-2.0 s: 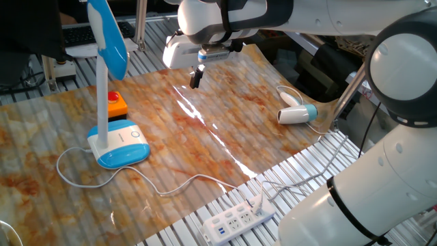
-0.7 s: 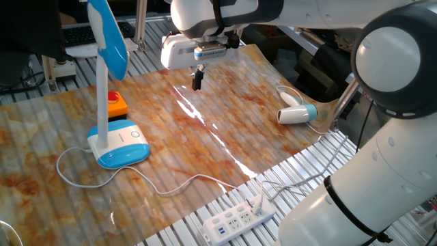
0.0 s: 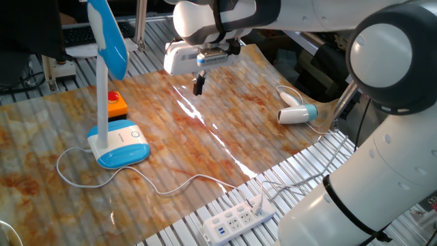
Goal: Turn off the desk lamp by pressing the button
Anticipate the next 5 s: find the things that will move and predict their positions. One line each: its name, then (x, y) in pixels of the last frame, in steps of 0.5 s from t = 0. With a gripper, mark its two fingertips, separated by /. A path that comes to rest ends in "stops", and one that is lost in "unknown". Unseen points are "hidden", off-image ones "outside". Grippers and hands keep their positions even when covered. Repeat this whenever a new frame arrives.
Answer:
gripper: (197, 93)/(197, 93) (195, 99)/(195, 99) (190, 102)/(190, 102) (189, 105)/(189, 105) (183, 106)/(183, 106) (183, 109)/(183, 109) (183, 110)/(183, 110) (183, 110)/(183, 110) (182, 110)/(182, 110) (183, 111)/(183, 111) (179, 113)/(179, 113)

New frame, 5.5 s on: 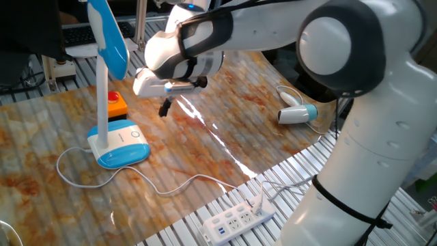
gripper: (162, 116)/(162, 116) (160, 118)/(160, 118) (160, 118)/(160, 118) (156, 122)/(156, 122) (150, 124)/(150, 124) (140, 125)/(140, 125) (141, 127)/(141, 127) (140, 132)/(140, 132) (139, 132)/(139, 132) stops

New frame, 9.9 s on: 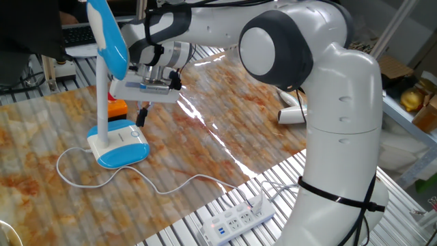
gripper: (140, 126)/(140, 126) (144, 124)/(144, 124) (160, 112)/(160, 112) (169, 104)/(169, 104) (176, 100)/(176, 100) (178, 100)/(178, 100) (178, 99)/(178, 99) (182, 93)/(182, 93) (188, 88)/(188, 88) (192, 87)/(192, 87) (198, 80)/(198, 80)

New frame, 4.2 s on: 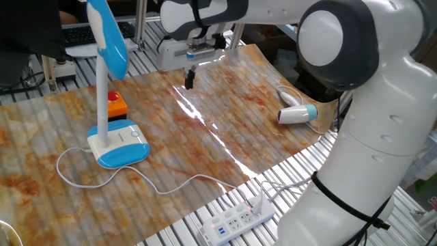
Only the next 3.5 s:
gripper: (189, 88)/(189, 88) (193, 85)/(193, 85) (198, 80)/(198, 80) (200, 73)/(200, 73) (206, 66)/(206, 66) (216, 72)/(216, 72) (213, 77)/(213, 77) (212, 78)/(212, 78)

